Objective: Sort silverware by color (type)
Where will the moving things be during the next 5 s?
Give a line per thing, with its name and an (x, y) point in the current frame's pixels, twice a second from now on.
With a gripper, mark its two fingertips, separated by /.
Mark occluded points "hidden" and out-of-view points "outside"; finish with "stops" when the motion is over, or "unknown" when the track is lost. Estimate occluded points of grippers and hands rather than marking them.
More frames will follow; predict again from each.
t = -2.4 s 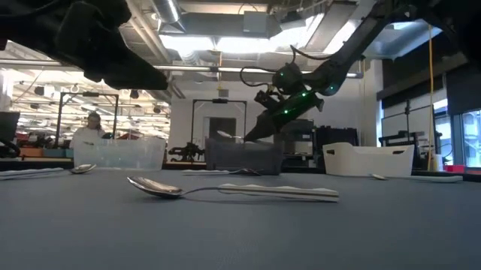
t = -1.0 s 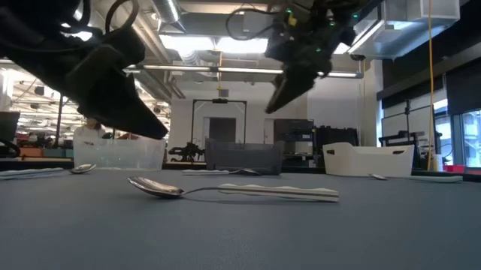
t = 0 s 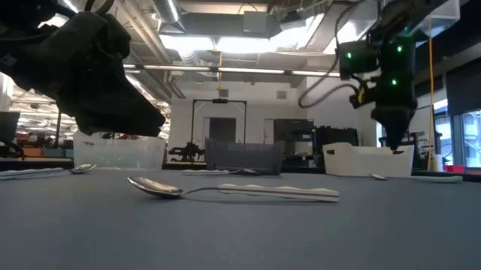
white-handled fork: (419, 178) (420, 178) (421, 178) (412, 177) (376, 162) (323, 136) (268, 112) (256, 125) (247, 159) (245, 167) (245, 167)
robot's left gripper: (159, 131)/(163, 122) (159, 131)/(163, 122) (159, 132)/(162, 122) (163, 126)/(166, 118) (190, 94)/(191, 86) (164, 106)/(164, 99) (163, 110)/(163, 103) (161, 114)/(160, 107) (159, 114)/(156, 106) (159, 93)/(152, 82) (150, 93)/(140, 80)
robot's right gripper: (394, 149)/(397, 145) (405, 169)/(410, 167) (413, 185)/(416, 182) (408, 181)/(409, 181) (378, 170)/(378, 170) (316, 134)/(316, 134) (263, 104)/(264, 104) (252, 127)/(252, 127) (266, 115)/(269, 115) (336, 75)/(330, 84) outside

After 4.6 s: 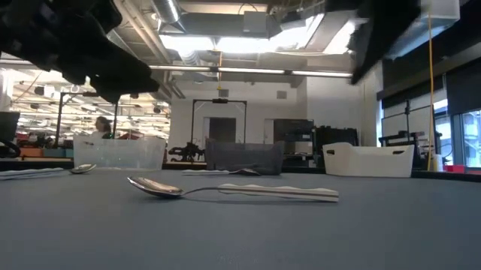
white-handled fork: hidden hidden hidden (467, 145) (394, 126) (324, 117) (288, 123) (253, 129) (248, 150) (244, 167) (244, 167)
robot's left gripper: (158, 86)/(150, 74) (151, 96)/(141, 83) (152, 90)/(141, 76) (149, 85)/(138, 68) (151, 86)/(142, 68) (152, 87)/(143, 71) (173, 96)/(171, 86) (189, 104)/(189, 100) (191, 106)/(192, 101) (222, 113)/(223, 107) (223, 138)/(224, 134)
robot's right gripper: (363, 70)/(354, 83) outside outside outside (392, 120)/(391, 120) (277, 99)/(277, 100) (245, 88)/(246, 88) (251, 131)/(252, 131) (252, 117)/(256, 117) (250, 88)/(249, 92) (279, 76)/(271, 83)

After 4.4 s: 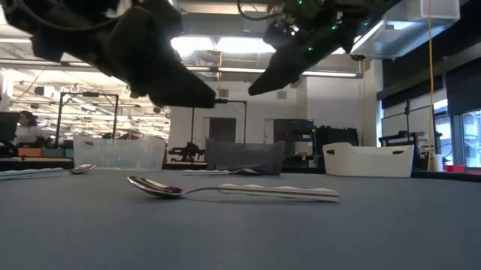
white-handled spoon: (233, 191) (234, 191) (234, 191) (235, 190) (236, 190) (205, 171) (173, 132) (146, 108) (121, 114) (124, 129) (128, 144)
robot's left gripper: (214, 104)/(214, 98) (224, 138)/(224, 134) (228, 162)/(223, 157) (243, 198)/(240, 198) (225, 214)/(224, 214) (209, 182)/(208, 182) (179, 122)/(178, 122) (158, 105)/(158, 106) (137, 114)/(138, 115) (135, 129)/(136, 130) (138, 132)/(139, 133)
robot's right gripper: (251, 90)/(250, 93) (269, 76)/(261, 82) (285, 68)/(276, 74) (278, 57)/(270, 64) (278, 56)/(269, 63) (281, 65)/(273, 70) (276, 54)/(277, 54) (273, 70)/(275, 71) (283, 84)/(283, 88) (284, 82)/(283, 88) (279, 76)/(279, 82)

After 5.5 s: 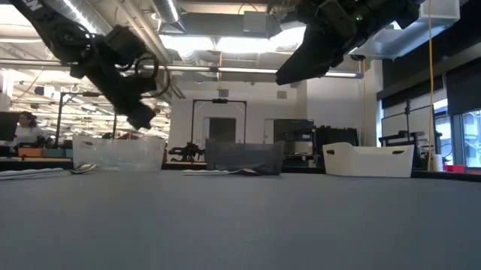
white-handled spoon: (221, 173) (221, 173) (221, 173) (221, 173) (220, 173) (214, 168) (198, 129) (170, 115) (138, 126) (126, 140) (124, 152)
robot's left gripper: (147, 123)/(150, 127) (192, 112)/(193, 112) (205, 153)/(207, 153) (207, 174)/(209, 175) (206, 176)/(206, 177) (201, 168)/(201, 168) (188, 129)/(187, 129) (160, 113)/(161, 113) (131, 127)/(132, 128) (121, 138)/(122, 139) (121, 142)/(122, 143)

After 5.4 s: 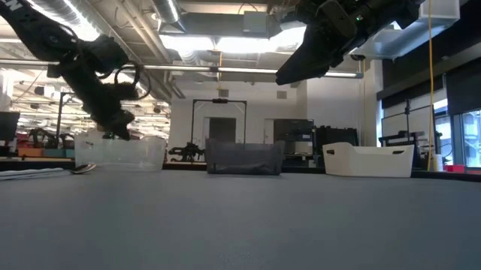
white-handled spoon: (47, 171) (47, 171) (47, 171) (47, 171) (50, 171) (53, 172) (73, 147) (104, 107) (118, 101) (121, 117) (121, 132)
robot's left gripper: (125, 135)/(129, 139) (155, 124)/(157, 124) (129, 135)/(133, 134) (80, 155)/(87, 155) (55, 172)/(63, 174) (63, 174)/(66, 175) (77, 168)/(78, 169) (132, 97)/(133, 98) (114, 94)/(116, 96) (137, 114)/(138, 115) (130, 118)/(133, 121)
robot's right gripper: (279, 76)/(279, 82) (272, 67)/(273, 73) (270, 62)/(270, 68) (270, 63)/(270, 68) (269, 62)/(269, 66) (269, 62)/(269, 66) (270, 63)/(269, 67) (271, 65)/(271, 69) (277, 74)/(277, 80) stops

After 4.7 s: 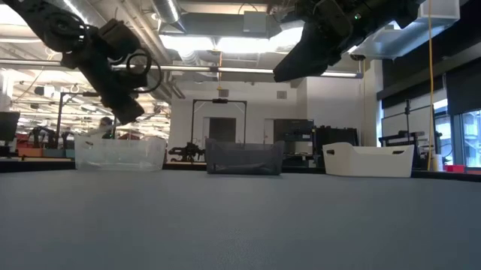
white-handled spoon: (122, 124) (121, 138) (121, 152) (120, 160) stops
robot's left gripper: (133, 118)/(134, 120) (142, 123)/(145, 125) (164, 111)/(165, 111) (95, 95)/(94, 89) outside outside outside outside outside outside outside
robot's right gripper: (276, 73)/(277, 79) (275, 71)/(275, 77) (270, 51)/(267, 59) (282, 20)/(271, 31) outside/(290, 6) outside/(305, 9) outside/(307, 14) outside/(309, 14) outside/(314, 10) stops

